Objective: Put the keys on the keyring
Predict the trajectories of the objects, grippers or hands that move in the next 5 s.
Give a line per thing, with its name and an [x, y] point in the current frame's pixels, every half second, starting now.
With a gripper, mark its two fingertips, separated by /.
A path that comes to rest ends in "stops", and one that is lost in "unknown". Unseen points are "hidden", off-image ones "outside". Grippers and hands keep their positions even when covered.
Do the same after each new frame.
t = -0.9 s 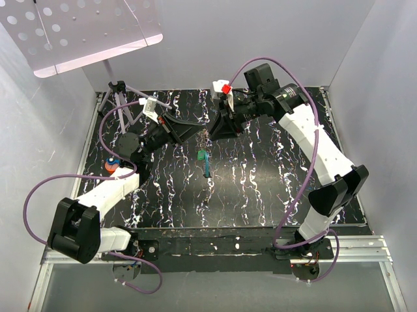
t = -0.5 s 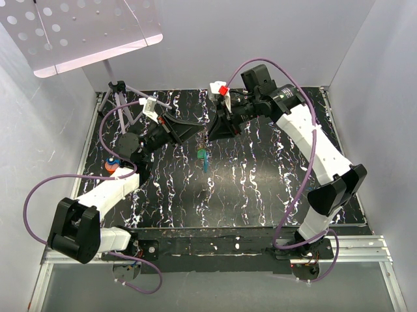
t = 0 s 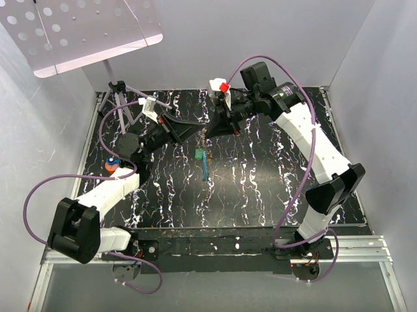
metal keyring with blue handle and keys: [205, 155] [200, 147] [206, 154] [206, 152] [202, 156] [196, 159] [192, 158] [200, 157] [217, 153] [227, 151] [229, 133]
robot's left gripper: [203, 124]/[203, 124] [204, 127]/[204, 127] [205, 130]/[205, 130] [207, 130]/[207, 130] [213, 134]/[213, 134] [206, 138]/[206, 138] [195, 136]/[195, 136] [203, 121]/[203, 121] [207, 125]/[207, 125] [229, 121]/[229, 121] [230, 104]/[230, 104]
robot's right gripper: [205, 136]/[205, 136] [210, 142]/[207, 130] [216, 137]/[215, 129] [221, 130]/[221, 123] [227, 138]/[226, 131] [233, 142]/[230, 133] [243, 149]/[241, 140] [243, 156]/[240, 147] [243, 159]/[240, 150] [256, 146]/[257, 140] [271, 142]/[274, 138]

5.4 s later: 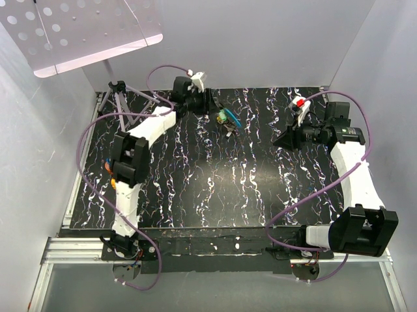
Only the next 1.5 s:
metal keyring with blue handle and keys: [228, 120] [213, 126] stops
robot's left gripper: [213, 110]/[219, 110] [158, 112]/[176, 116] [148, 132]/[168, 135] [143, 139]/[164, 143]
robot's right gripper: [273, 143]/[277, 138] [276, 143]/[282, 137] [283, 137]/[297, 129] [289, 135]/[308, 132]

